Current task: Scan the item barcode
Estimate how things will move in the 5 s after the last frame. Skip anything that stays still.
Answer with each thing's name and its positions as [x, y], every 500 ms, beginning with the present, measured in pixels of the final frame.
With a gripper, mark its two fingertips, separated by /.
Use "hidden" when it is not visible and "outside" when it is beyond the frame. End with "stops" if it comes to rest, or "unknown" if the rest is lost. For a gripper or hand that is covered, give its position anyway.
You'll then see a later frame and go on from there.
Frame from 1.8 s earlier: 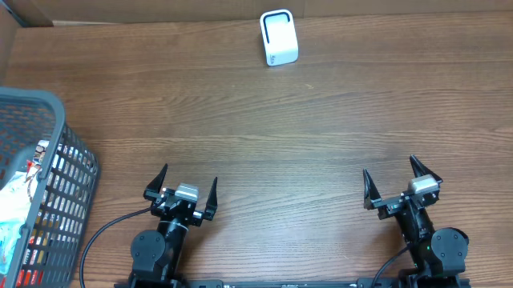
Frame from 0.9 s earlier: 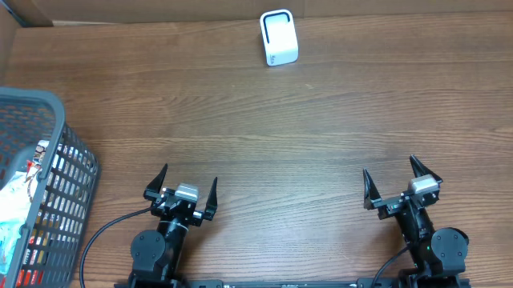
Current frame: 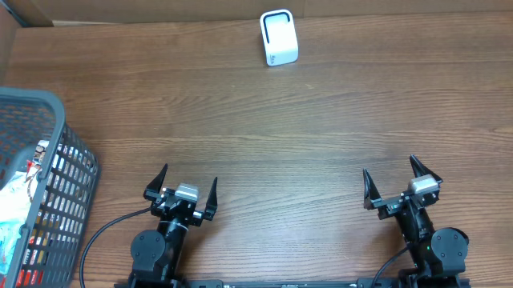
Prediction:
robot's left gripper: [170, 166]/[212, 179] [170, 166]/[212, 179] [167, 167]/[210, 176] [153, 165]/[200, 171] [157, 144]/[204, 152] [160, 133]/[207, 143] [119, 100]/[182, 119] [72, 114]/[140, 114] outside/[54, 106] outside/[7, 105] outside
robot's right gripper: [366, 170]/[409, 157] [366, 170]/[409, 157] [362, 173]/[404, 159] [364, 178]/[408, 161] [366, 180]/[409, 162] [357, 177]/[397, 159] [347, 147]/[382, 138] [370, 169]/[403, 176] [376, 181]/[407, 195] stops

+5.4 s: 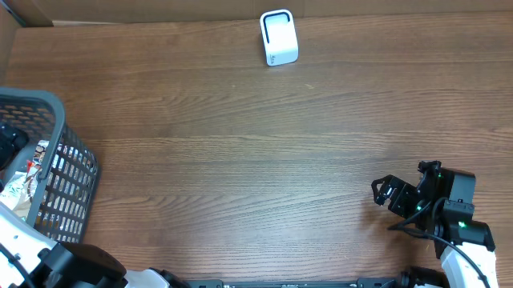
cream and brown food pouch: [38, 174] [39, 174] [40, 174] [36, 176] [29, 178] [24, 181] [24, 181] [24, 181] [25, 180] [26, 173] [74, 140]
robot's left gripper: outside/[23, 135] outside/[34, 145] [23, 175]/[58, 163] [57, 172]/[58, 172] outside outside outside/[1, 160] outside/[29, 173] [24, 201]/[51, 181] [36, 182]/[38, 180] outside

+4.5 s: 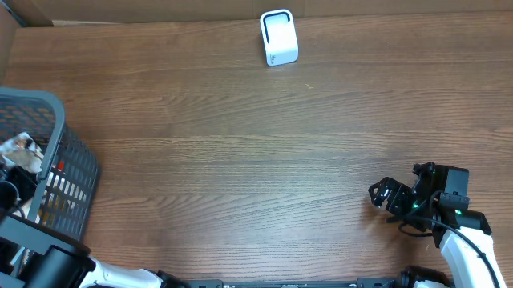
cream and brown food pouch: [26, 172] [77, 137] [129, 103] [205, 111] [249, 141] [255, 145] stops
robot's left gripper: [35, 180]/[37, 178] outside [107, 91]/[110, 91] [213, 115]/[215, 115] [234, 140]/[251, 135] [202, 126]/[238, 117] [75, 103]/[126, 83] outside/[9, 137] outside/[27, 157] [8, 197]/[39, 161] [8, 191]/[47, 165]

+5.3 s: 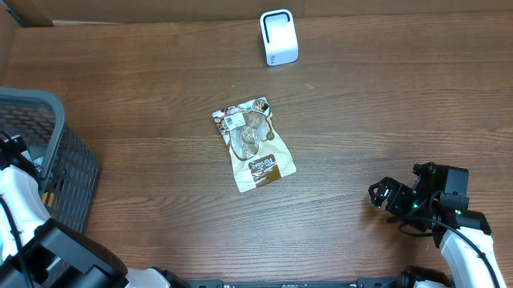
spaghetti pack with orange ends: [38, 227] [38, 225] [38, 222] [33, 207] [35, 193] [42, 196] [42, 196] [42, 196] [40, 195] [37, 187] [44, 191]
robot's left gripper: [17, 195]/[57, 175] [16, 200]/[57, 184] [40, 204]/[53, 199] [39, 192]/[39, 192] [1, 140]/[1, 140] outside/[3, 118] [22, 191]/[49, 167] [34, 200]/[68, 179] [47, 193]/[48, 192] outside outside

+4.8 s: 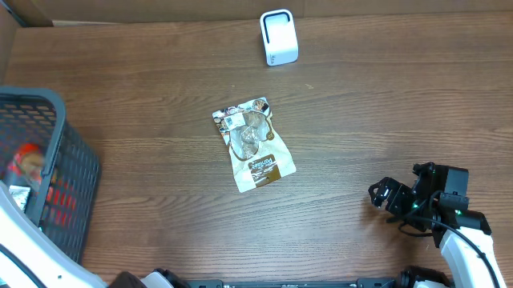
spaghetti pack with orange ends: [44, 188] [45, 196] [45, 196] [45, 196] [45, 199] [42, 199] [34, 191] [18, 171] [7, 151] [2, 116] [95, 70]
robot's left gripper: outside outside [2, 205]/[30, 168] [24, 203]/[59, 179] [34, 214]/[68, 191] [37, 211]/[65, 193] [46, 200]/[48, 199] [14, 167]/[16, 165] outside outside [96, 63]/[98, 62]

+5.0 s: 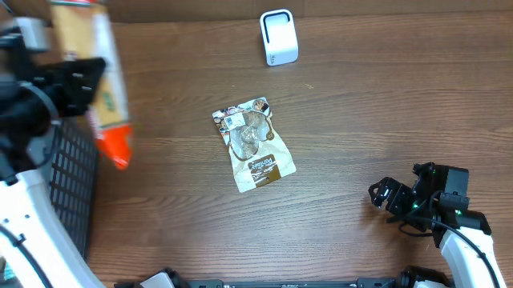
spaghetti pack with orange ends: [95, 70] [152, 110] [163, 129] [173, 148] [189, 158] [197, 160] stops
robot's left gripper: [96, 63]/[98, 62] [152, 110]/[155, 109] [163, 127]/[165, 126] [173, 151]/[175, 150] [182, 153]/[184, 153] [171, 144]/[209, 139] [112, 98]/[159, 84] outside/[38, 124] outside [7, 236]/[36, 198] [25, 241]/[56, 209]

